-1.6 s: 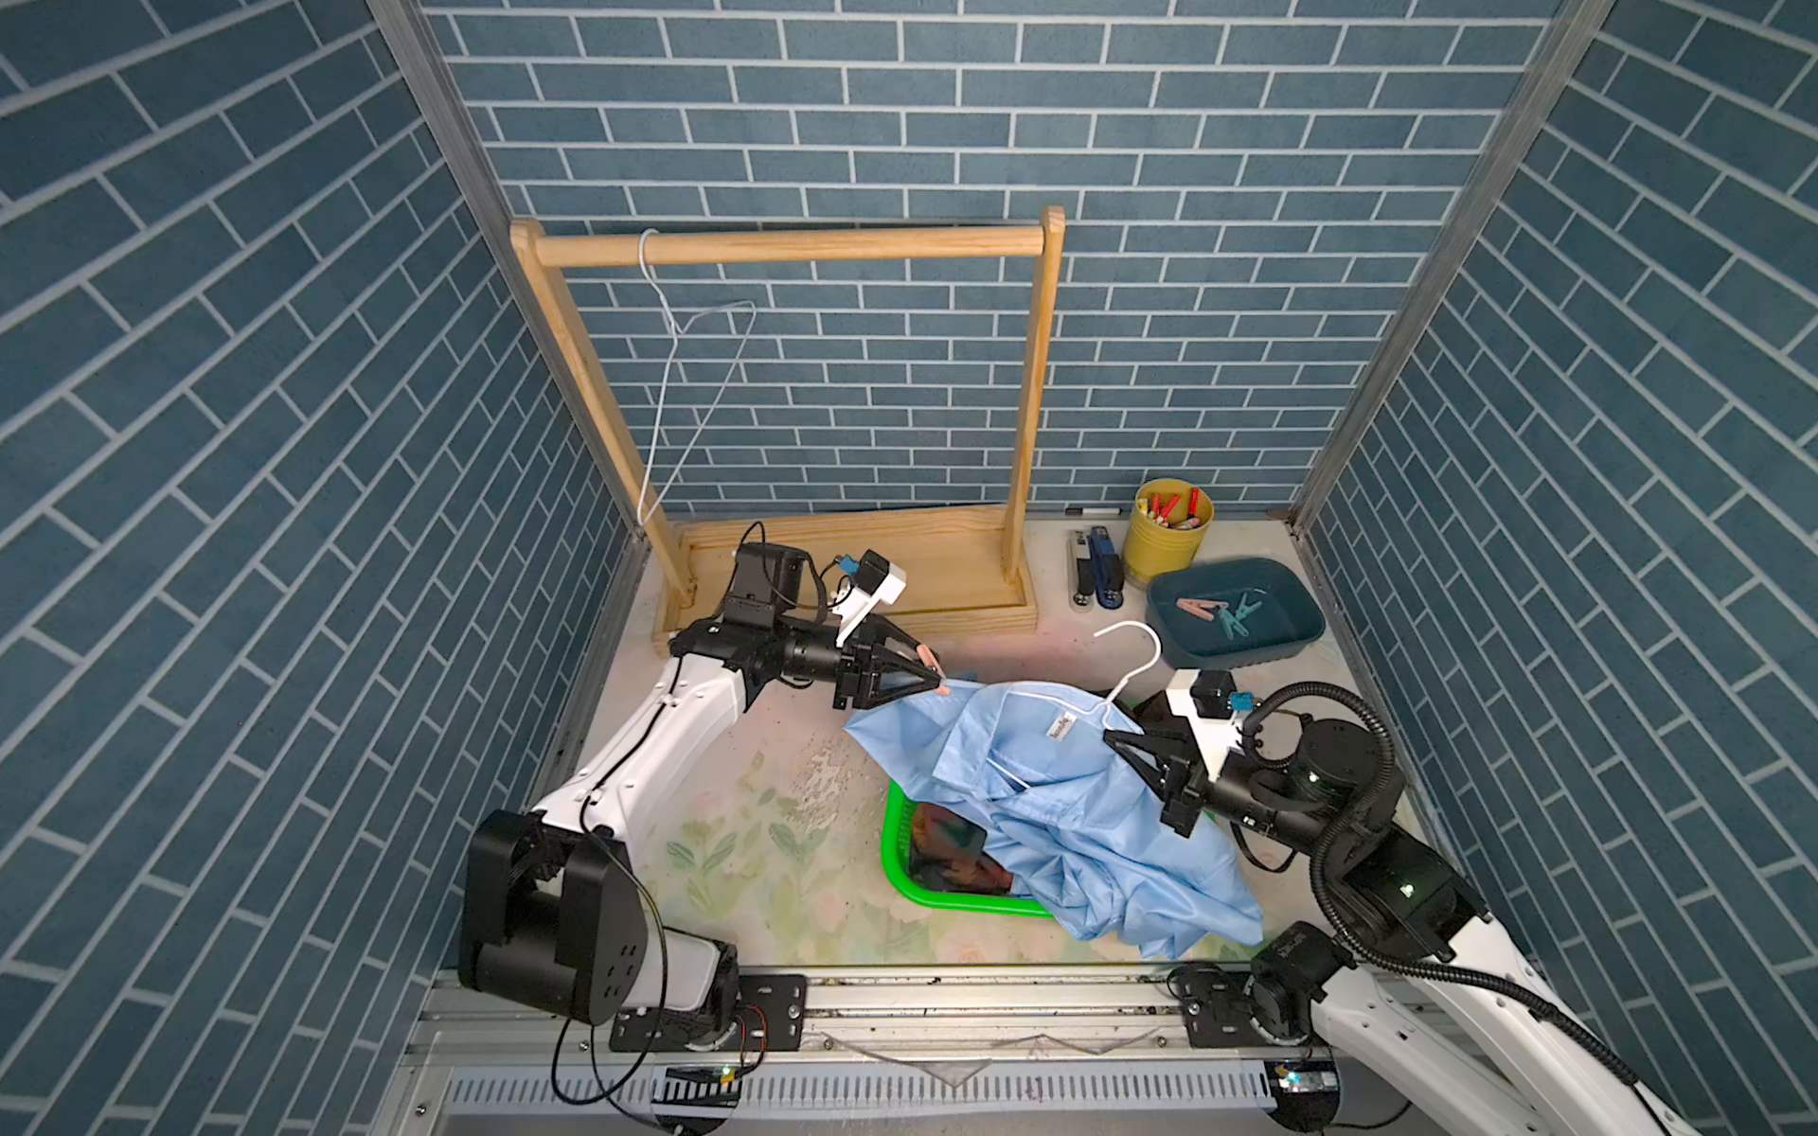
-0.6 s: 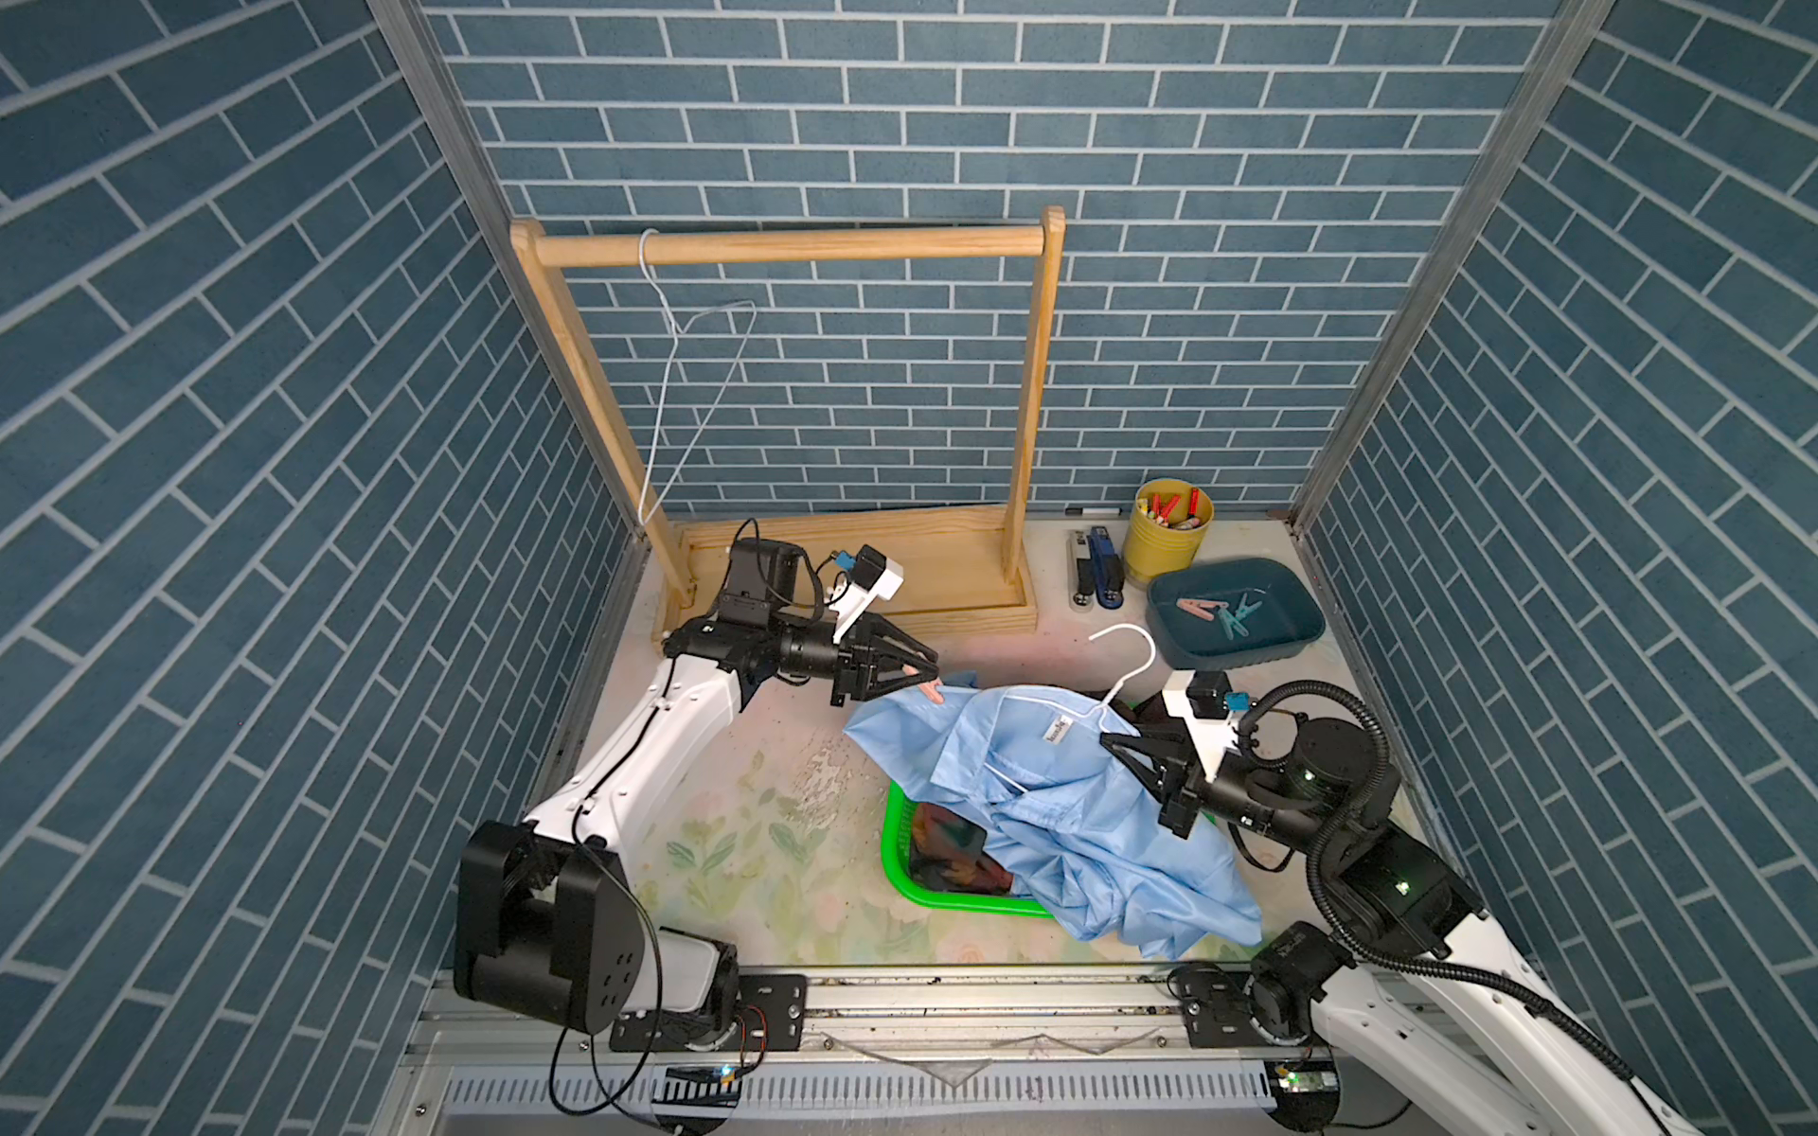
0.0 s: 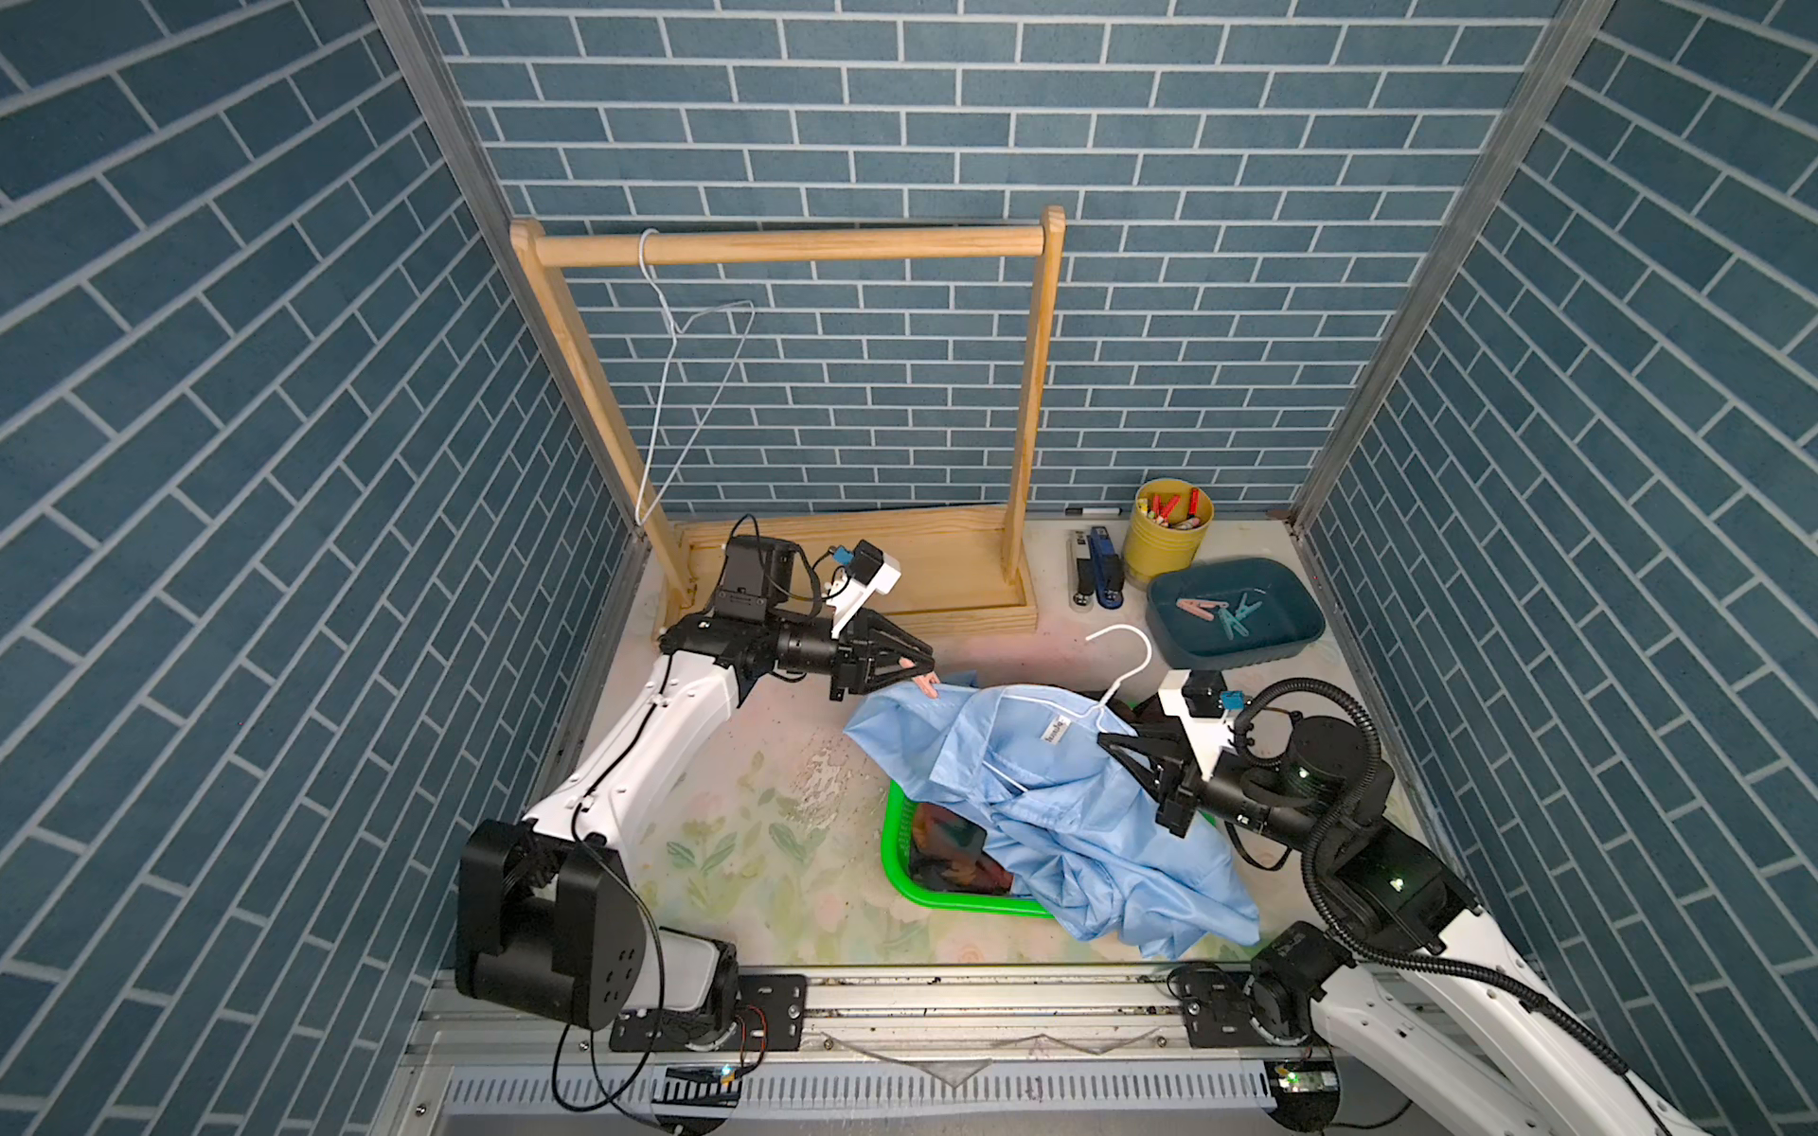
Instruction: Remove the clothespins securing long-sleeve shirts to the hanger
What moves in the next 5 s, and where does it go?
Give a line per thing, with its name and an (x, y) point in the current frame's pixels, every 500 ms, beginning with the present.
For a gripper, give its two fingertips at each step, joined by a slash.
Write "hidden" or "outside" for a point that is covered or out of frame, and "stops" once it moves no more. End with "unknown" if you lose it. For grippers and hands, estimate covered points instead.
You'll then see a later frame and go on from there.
pink clothespin: (926, 682) (937, 675) (948, 668) (973, 670) (1015, 680) (1020, 675) (1019, 672) (1016, 670) (1014, 670) (1016, 667) (1052, 639)
robot's left gripper: (930, 652)/(932, 663) (900, 610)/(905, 621) (945, 629)/(951, 643) (973, 640)/(978, 654) (1019, 651)/(1024, 663) (1022, 646)/(1027, 659) (1023, 650)/(1028, 662) (1024, 651)/(1029, 664) (1021, 651)/(1029, 671) (1012, 632)/(1034, 682) (939, 579)/(982, 629)
robot's right gripper: (1098, 738)/(1100, 734) (1098, 728)/(1101, 724) (1105, 731)/(1117, 725) (1128, 724)/(1182, 713) (1042, 719)/(1086, 681) (1003, 696)/(1036, 658) (996, 681)/(1018, 656) (995, 679)/(1006, 666) (995, 684)/(1005, 671) (998, 693)/(1008, 680) (1018, 682)/(1029, 669)

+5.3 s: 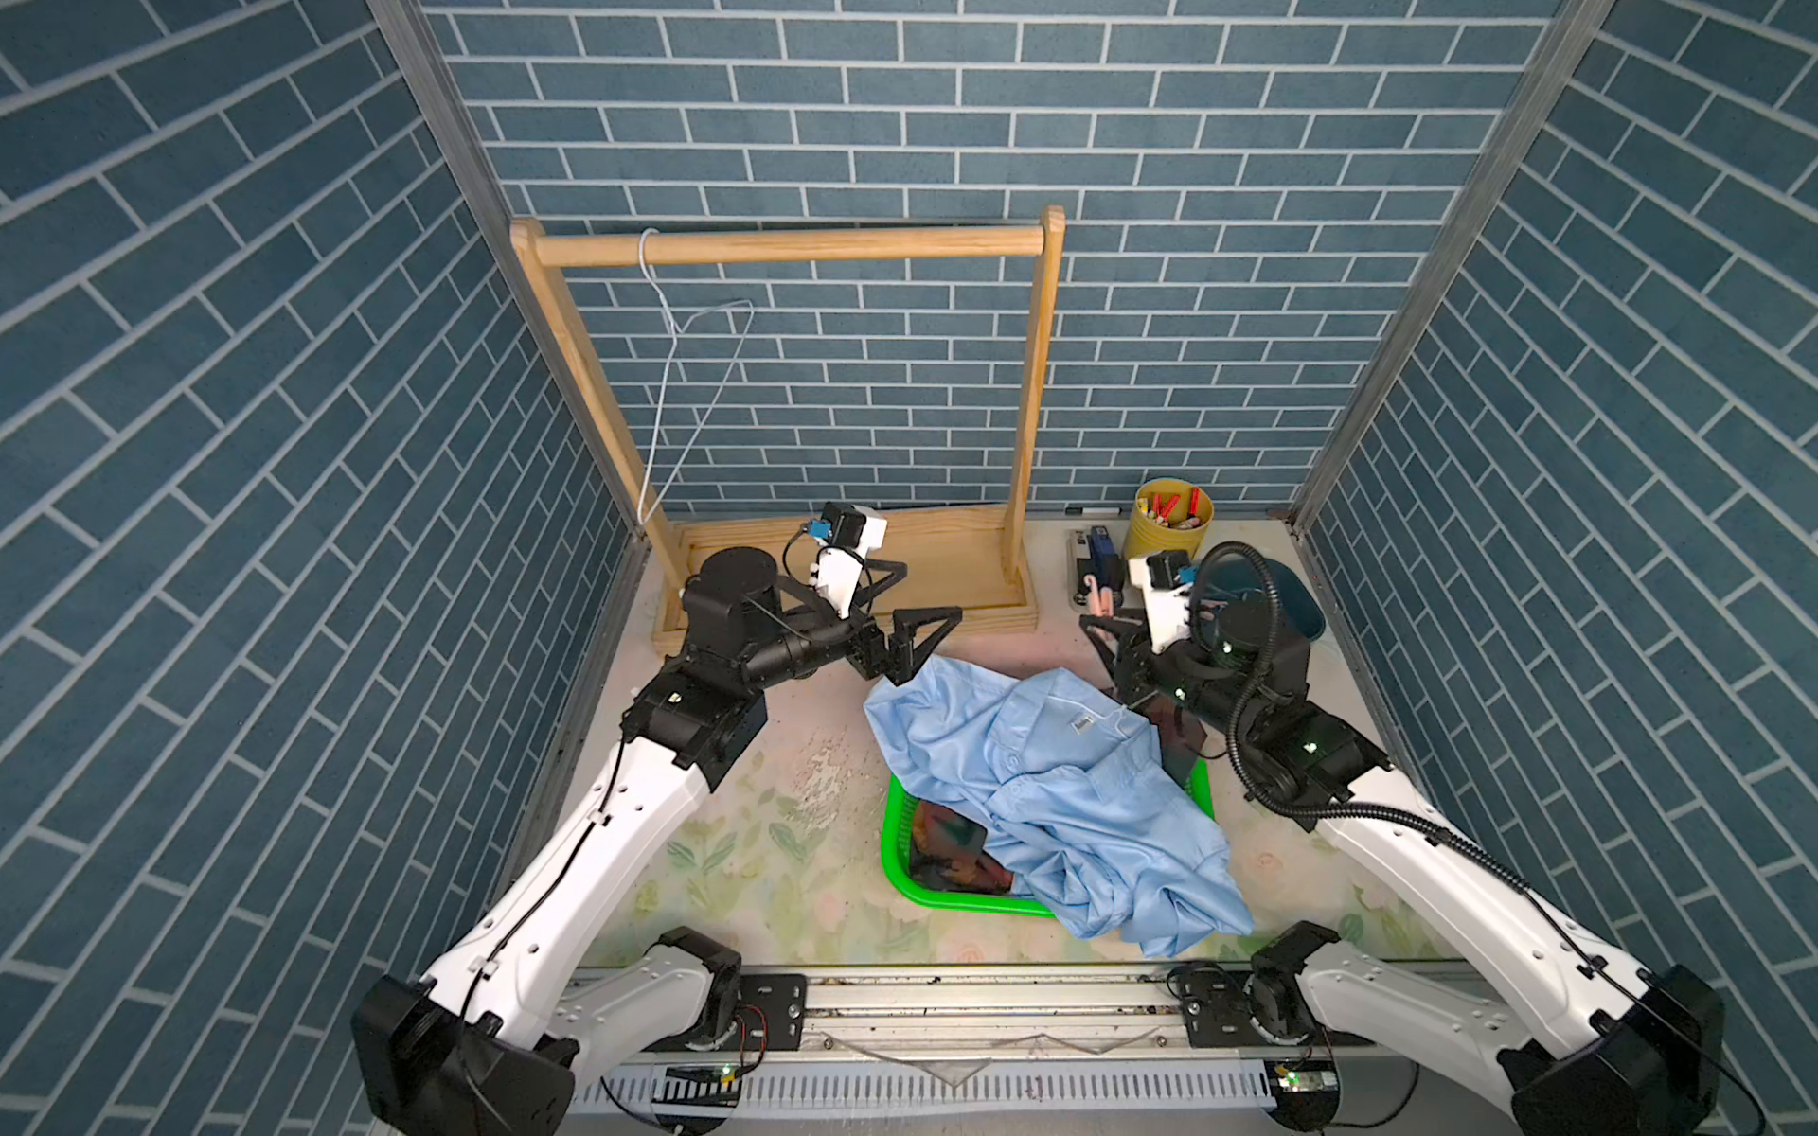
pink clothespin: (1099, 605) (1132, 605) (1166, 605) (1199, 605) stops
light blue shirt: (1062, 801) (1062, 801) (1062, 801) (1062, 801) (1062, 801) (1062, 801) (1066, 802) (1073, 803) (1083, 805) (1099, 808) (1116, 811)
white wire hanger: (1077, 738) (1077, 738) (1077, 738) (1077, 738) (1077, 738) (1077, 738) (1079, 737) (1083, 734) (1093, 732) (1114, 731) (1134, 730)
robot's left gripper: (907, 570)/(959, 613) (914, 624)/(966, 646) (916, 633)/(968, 656) (912, 632)/(965, 654) (965, 651)/(1011, 685) (1027, 632)/(1062, 667) (982, 669)/(1020, 709) (968, 681)/(1009, 718) (898, 668)/(960, 699) (975, 660)/(1042, 716) (1014, 674)/(1069, 716)
robot's right gripper: (1082, 621)/(1096, 614) (1212, 572)/(1227, 578) (1213, 578)/(1225, 586) (1206, 582)/(1239, 608) (1205, 561)/(1245, 584) (1180, 660)/(1220, 677) (1154, 685)/(1185, 699) (1137, 669)/(1154, 677) (1156, 655)/(1157, 656) (1199, 642)/(1201, 642) (1222, 642)/(1224, 642)

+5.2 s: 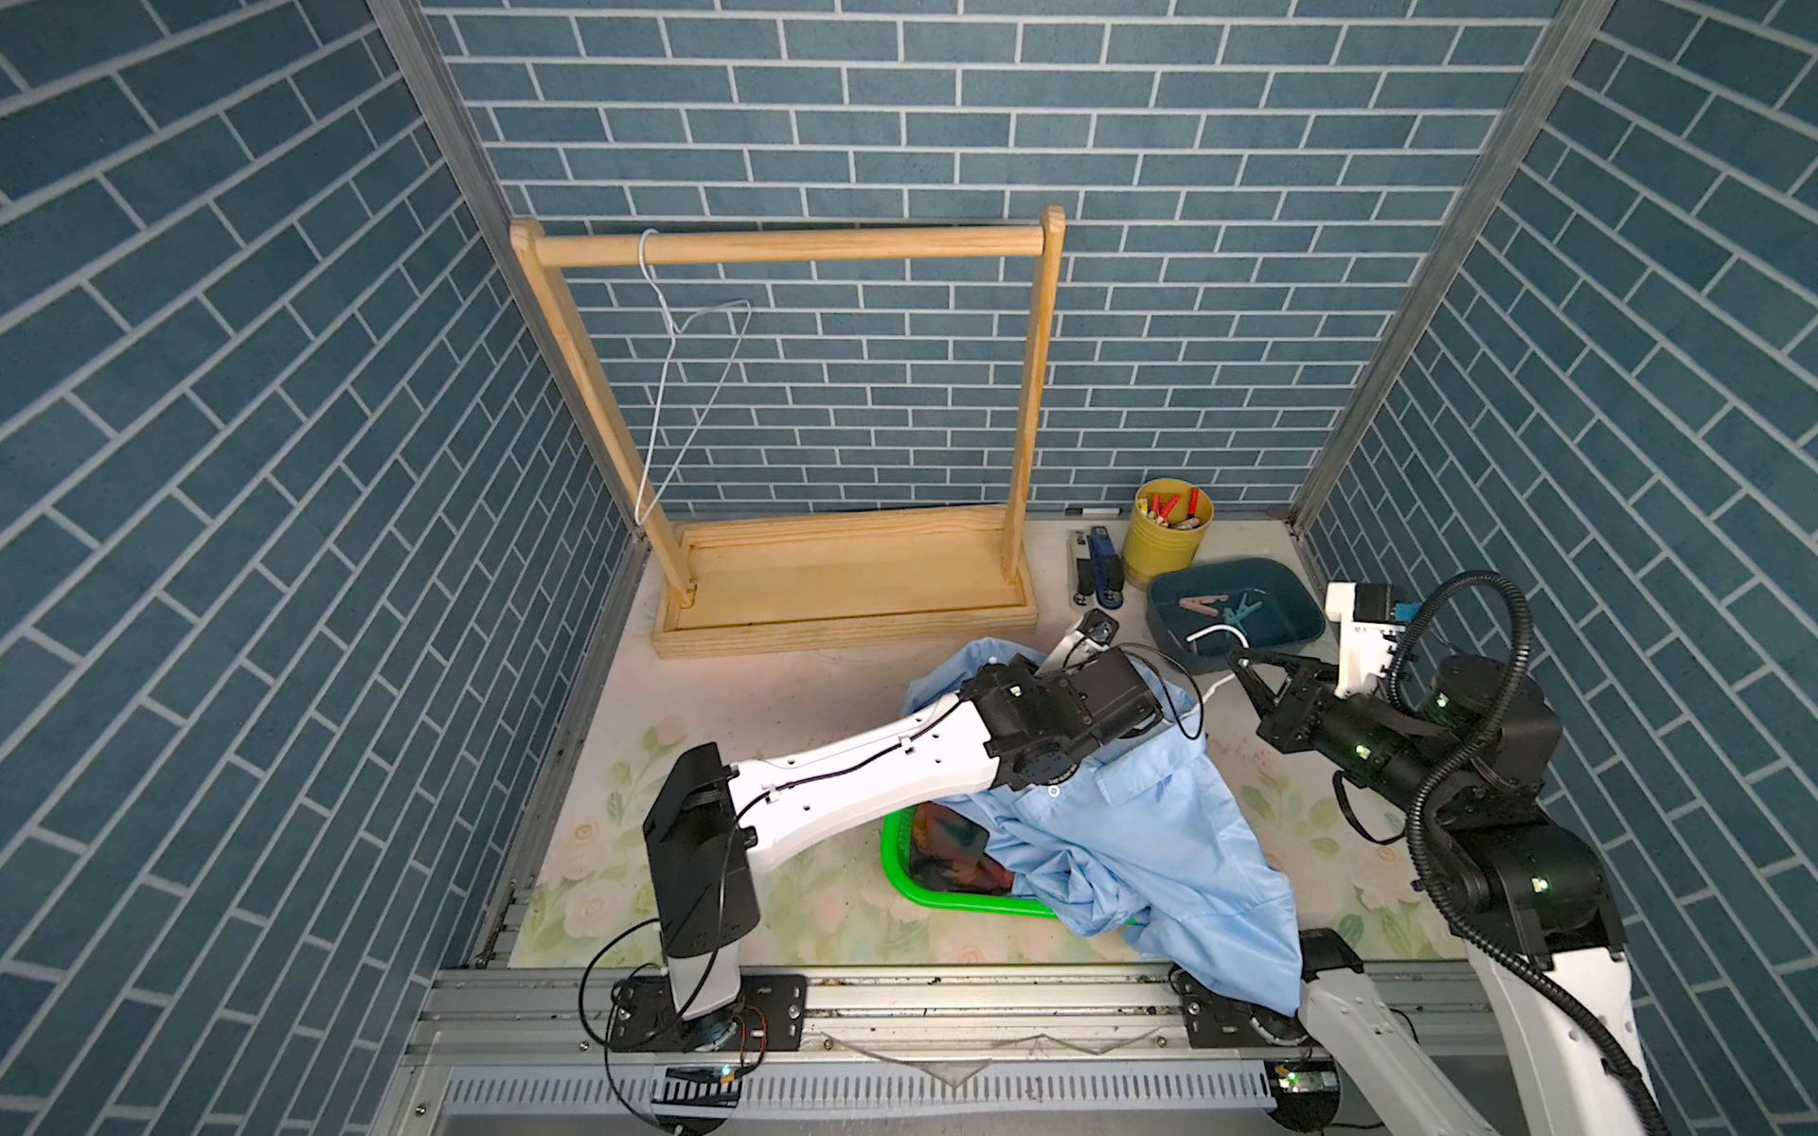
light blue shirt: (1122, 812) (1111, 815) (1088, 795) (1093, 804) (1098, 813) stops
white wire hanger: (1142, 730) (1133, 730) (1119, 719) (1122, 702) (1124, 685) (1118, 673) (1107, 659) (1109, 624) (1131, 577) (1139, 579) (1162, 559)
robot's left gripper: (1014, 672)/(1050, 696) (977, 635)/(981, 637) (965, 632)/(971, 635) (965, 666)/(974, 669) (994, 723)/(1002, 728) (978, 762)/(1021, 789) (904, 645)/(985, 685) (977, 554)/(1048, 612) (1076, 642)/(1148, 710) (1115, 618)/(1191, 687) (1135, 569)/(1196, 617)
robot's right gripper: (1229, 652)/(1231, 652) (1225, 666)/(1227, 666) (1236, 681)/(1238, 680) (1251, 690)/(1254, 690) (1253, 643)/(1255, 643) (1236, 637)/(1238, 637) (1230, 609)/(1232, 609) (1234, 567)/(1235, 567) (1254, 512)/(1256, 512) (1257, 513)/(1259, 514) (1277, 528)/(1280, 530)

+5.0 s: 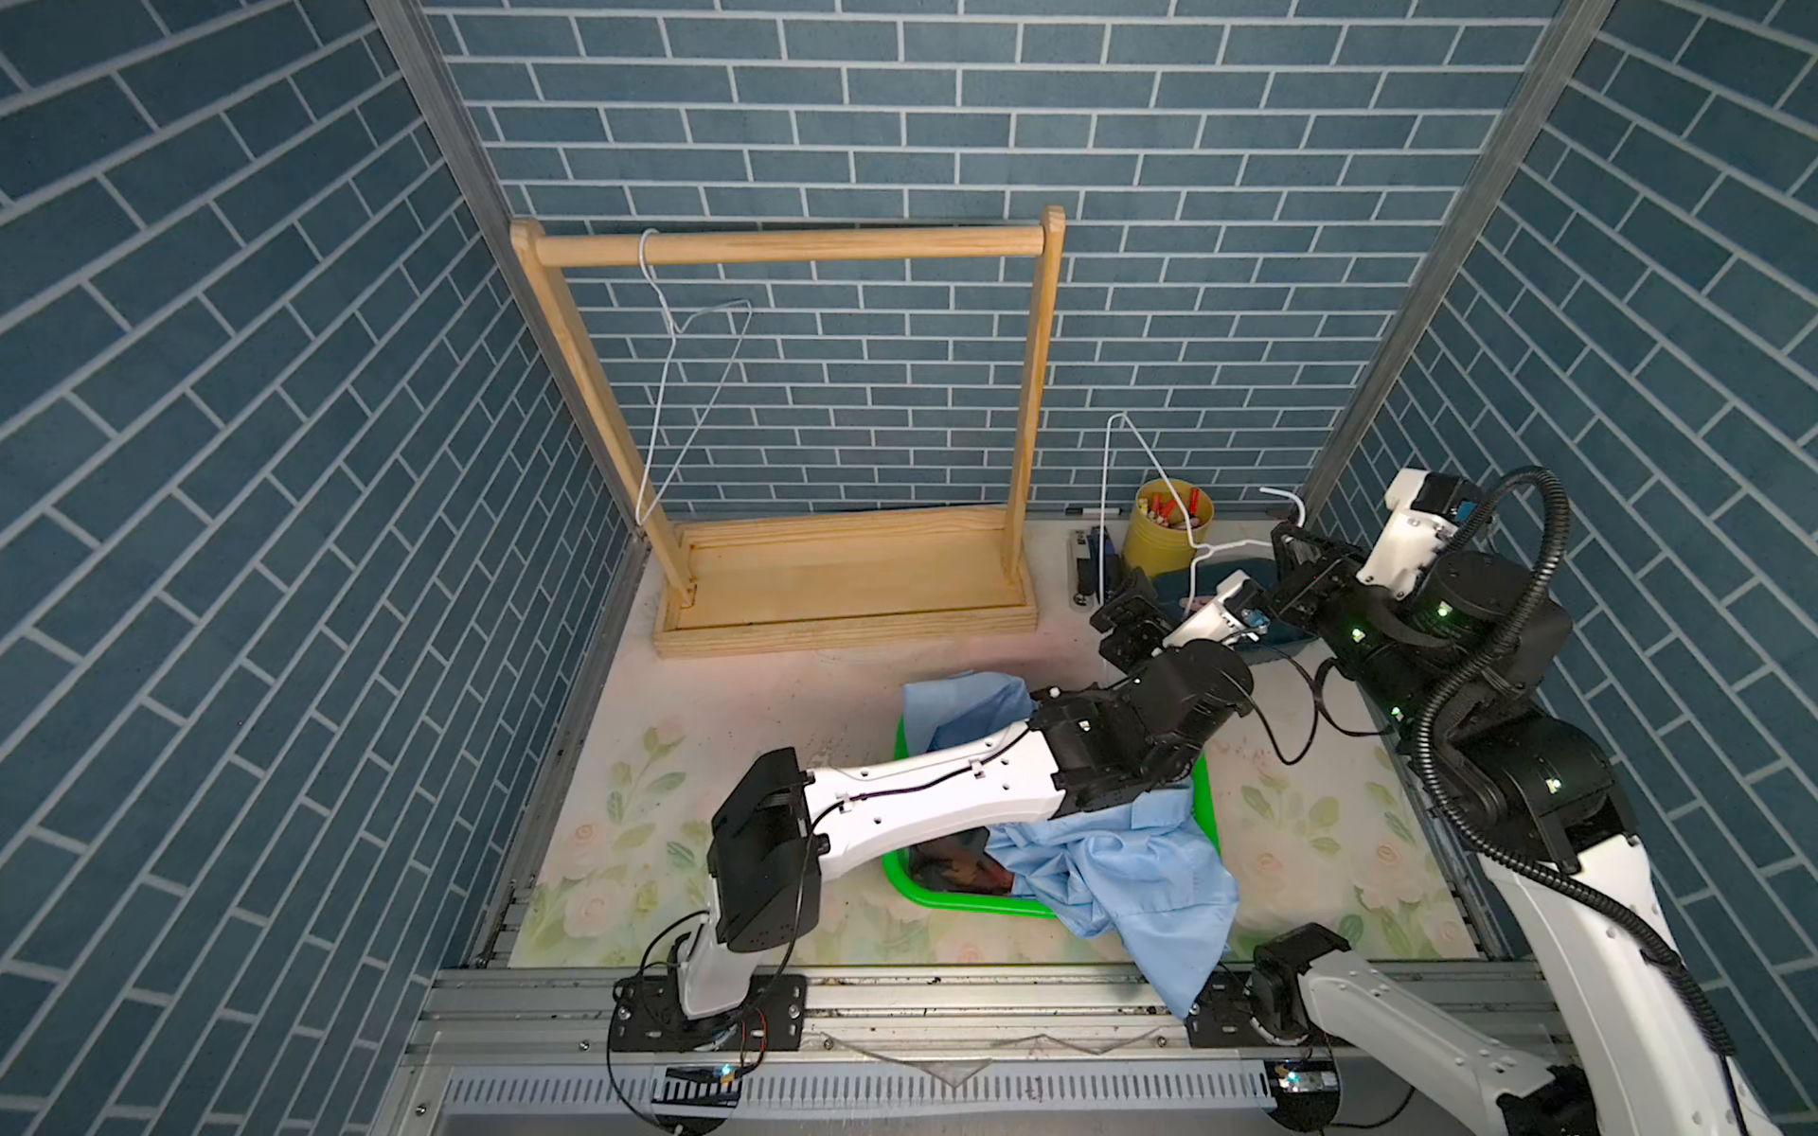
white wire hanger: (1162, 559) (1145, 561) (1128, 562) (1103, 553) (1093, 566) (1027, 560) (857, 460) (825, 368) (806, 351) stops
robot's left gripper: (1135, 569)/(1196, 617) (1126, 554)/(1164, 579) (1139, 575)/(1147, 581) (1117, 580)/(1121, 583) (1072, 562)/(1076, 565) (1036, 561)/(1039, 563) (850, 445)/(854, 445) (828, 344)/(831, 344) (802, 337)/(805, 336) (801, 325)/(804, 325) (807, 351)/(810, 351)
robot's right gripper: (1277, 528)/(1280, 530) (1268, 539)/(1271, 540) (1253, 542)/(1255, 543) (1237, 548)/(1239, 550) (1231, 544)/(1256, 559) (1238, 544)/(1284, 567) (1198, 597)/(1256, 616) (1182, 623)/(1245, 636) (1173, 668)/(1236, 679) stops

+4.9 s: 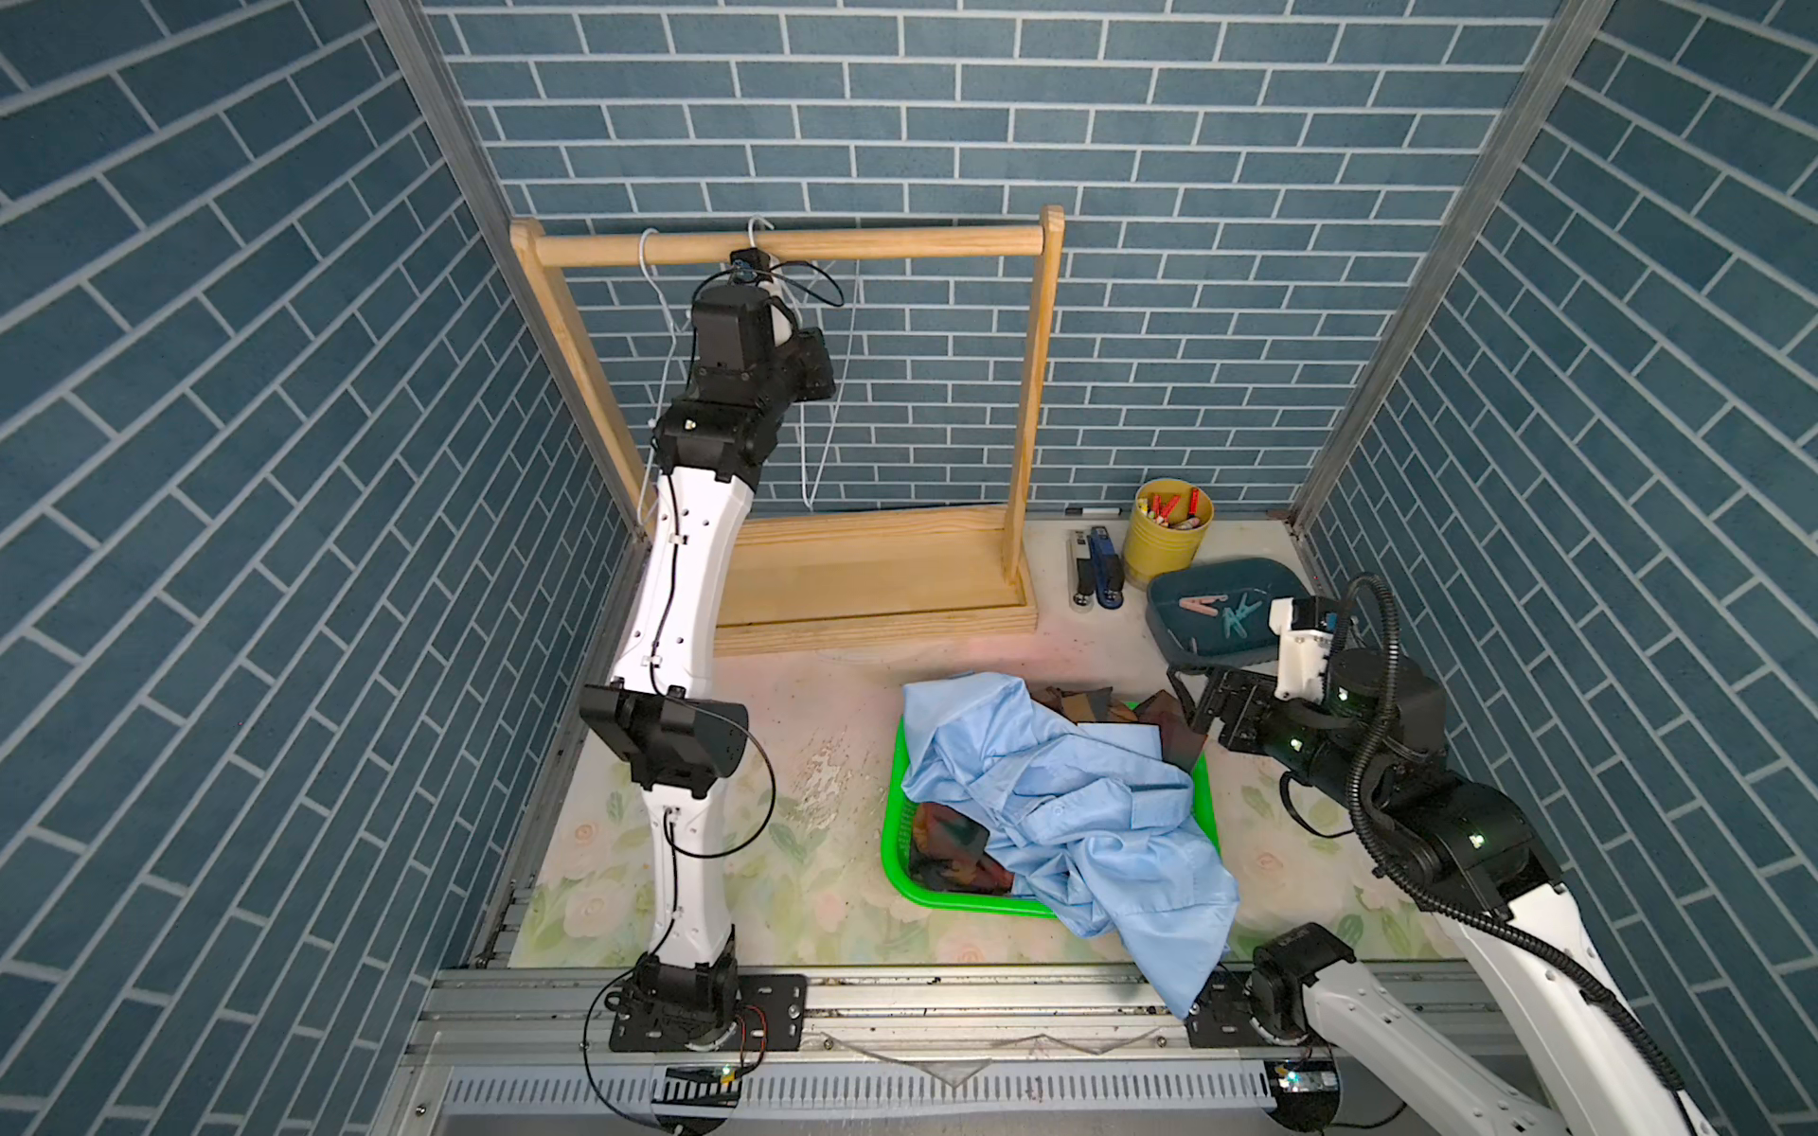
robot's left gripper: (805, 341)/(808, 341) (783, 371)/(820, 366) (723, 343)/(815, 335) (924, 600)/(1007, 646) (940, 680)/(1009, 712) (928, 767)/(993, 809) (932, 794)/(999, 832) (946, 800)/(1013, 834) (948, 799)/(1016, 829) (944, 733)/(1014, 763) (757, 654)/(845, 666)
robot's right gripper: (1171, 668)/(1232, 680) (1182, 678)/(1241, 691) (1224, 706)/(1289, 722) (1193, 812)/(1252, 836) (1167, 885)/(1204, 917) (1152, 786)/(1154, 787) (1111, 706)/(1112, 706) (1129, 802)/(1130, 803) (1113, 785)/(1131, 794) (1165, 723)/(1229, 754) (1236, 674)/(1325, 688)

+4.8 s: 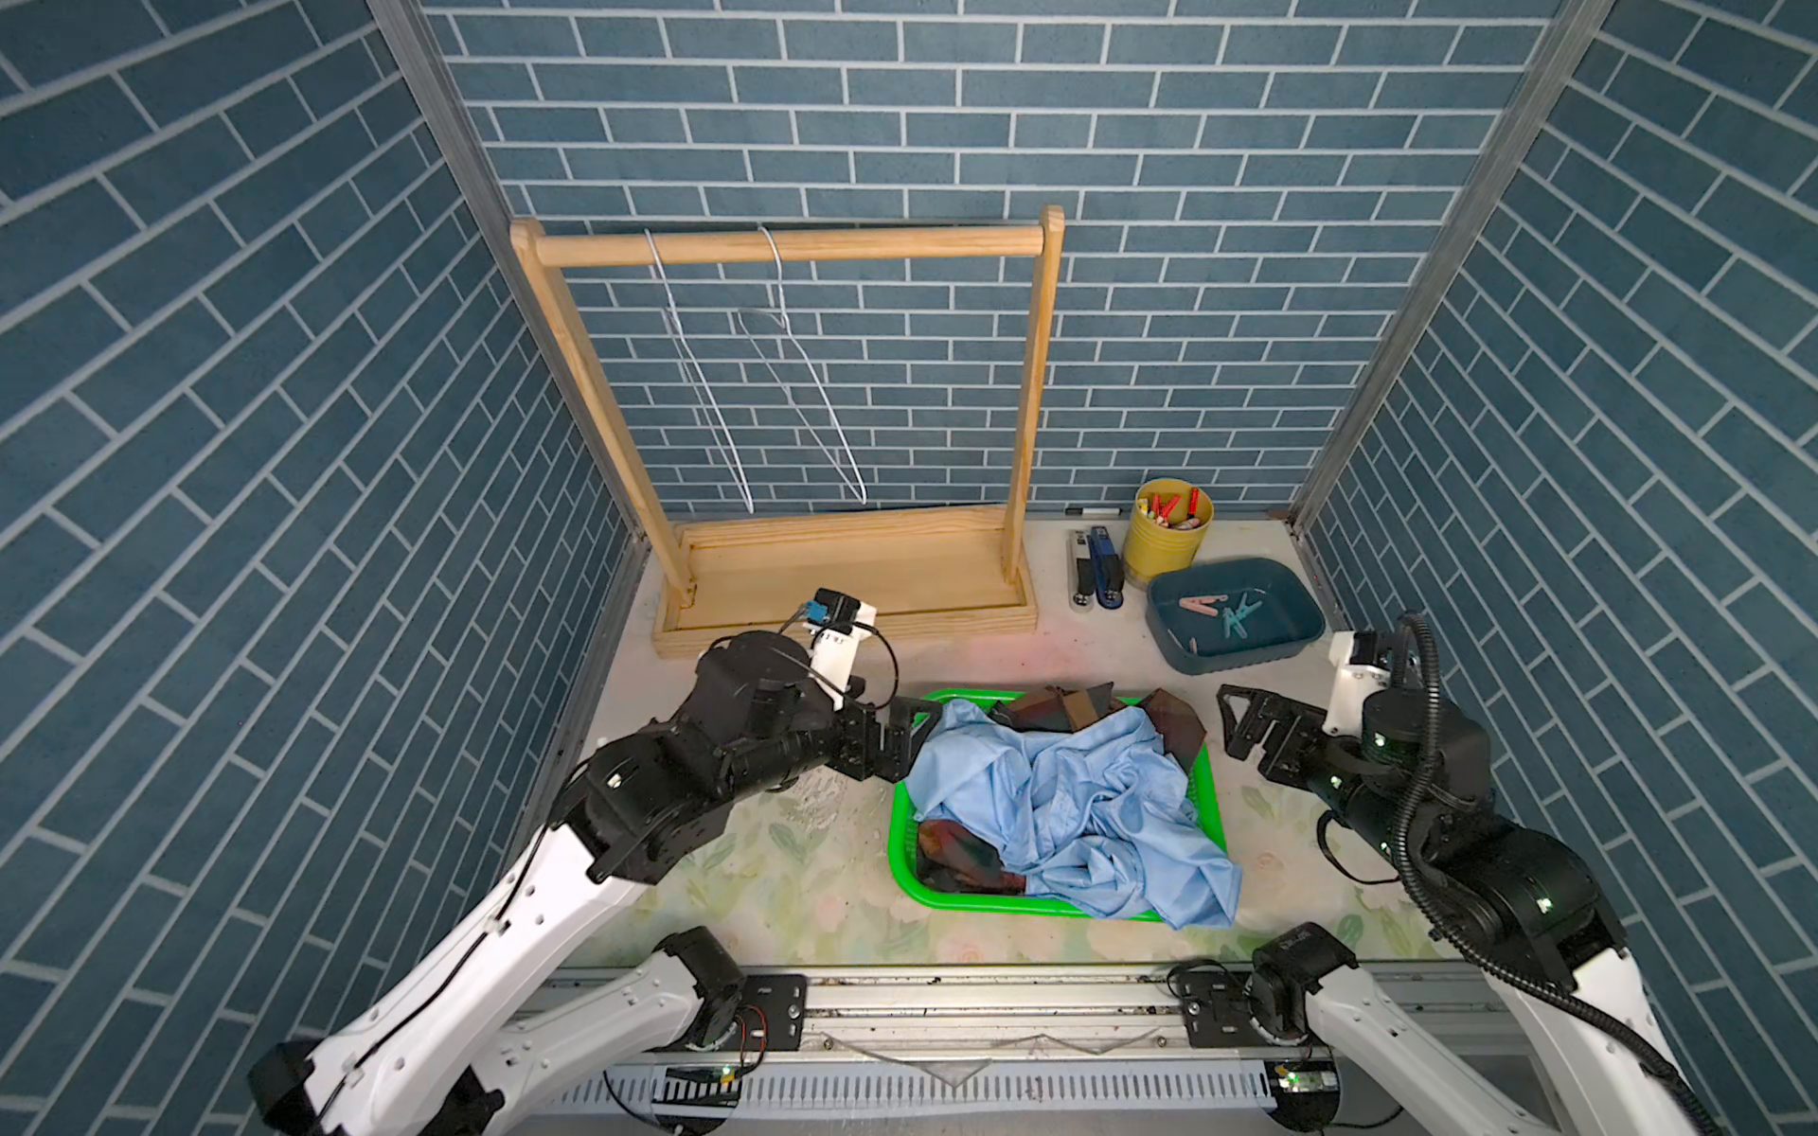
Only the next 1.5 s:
robot's left gripper: (869, 686)/(942, 712) (665, 692)/(747, 680) (666, 692)/(742, 679) (691, 684)/(763, 677)

